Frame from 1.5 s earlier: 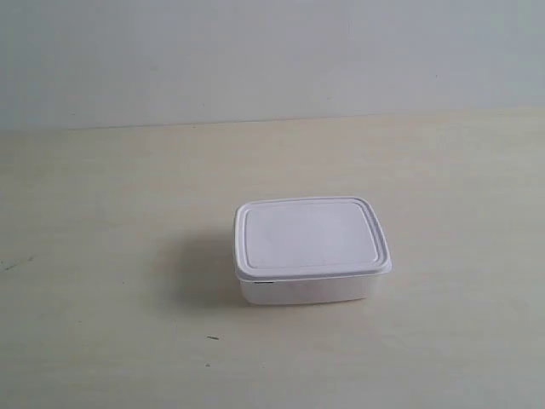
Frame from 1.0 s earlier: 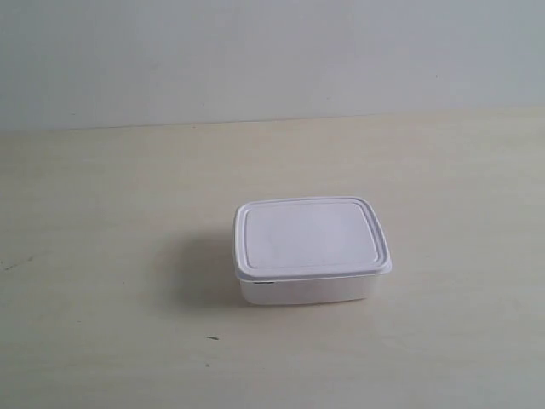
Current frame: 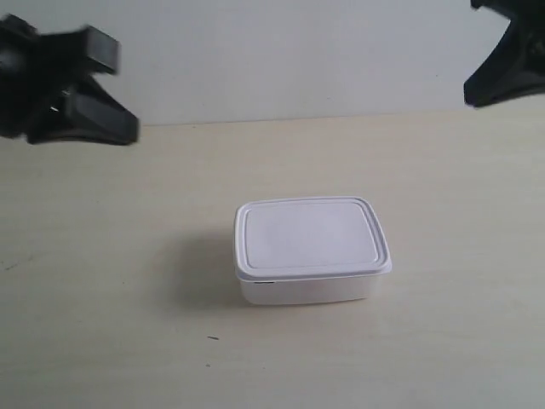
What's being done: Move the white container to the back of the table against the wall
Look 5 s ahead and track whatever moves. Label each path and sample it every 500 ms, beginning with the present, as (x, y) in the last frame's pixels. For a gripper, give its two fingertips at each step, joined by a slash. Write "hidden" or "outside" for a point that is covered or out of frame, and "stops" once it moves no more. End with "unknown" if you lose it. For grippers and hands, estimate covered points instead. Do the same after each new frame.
white lidded plastic container: (312, 250) (312, 250) (312, 250) (311, 248) (310, 237) (309, 227) (305, 209) (299, 186) (293, 165) (288, 150) (286, 139)
robot's left gripper: (129, 130)/(131, 130) (304, 302)/(307, 303) (293, 349)/(295, 349) (290, 335)/(292, 335) (267, 298)/(268, 298) (270, 287)/(272, 287) (273, 253)/(275, 253) (274, 224)/(275, 224) (266, 196)/(267, 196) (253, 181)/(254, 181) (243, 179)/(244, 179)
robot's right gripper: (468, 91)/(469, 91) (412, 304)/(413, 304) (383, 320)/(384, 321) (364, 308)/(365, 308) (362, 302)/(362, 302) (356, 274)/(357, 275) (335, 242)/(335, 242) (318, 215)/(318, 215) (304, 198)/(304, 198) (292, 178)/(292, 178) (284, 166)/(284, 167)

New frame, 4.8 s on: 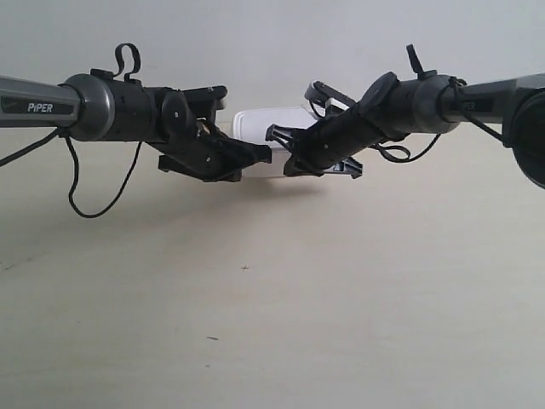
white lidded plastic container: (286, 142) (285, 135) (284, 128) (283, 123) stops
robot's left gripper: (243, 178)/(245, 178) (240, 183)/(241, 183) (232, 181)/(234, 181) (232, 181)/(233, 181) (230, 179)/(232, 179) (215, 149)/(216, 149) (117, 82)/(119, 83) outside outside outside outside
robot's right gripper: (286, 171)/(286, 171) (282, 159)/(282, 159) (287, 143)/(287, 143) (289, 138)/(289, 138) (286, 148)/(286, 148) (308, 152)/(309, 152) (373, 125)/(374, 125) outside outside outside outside

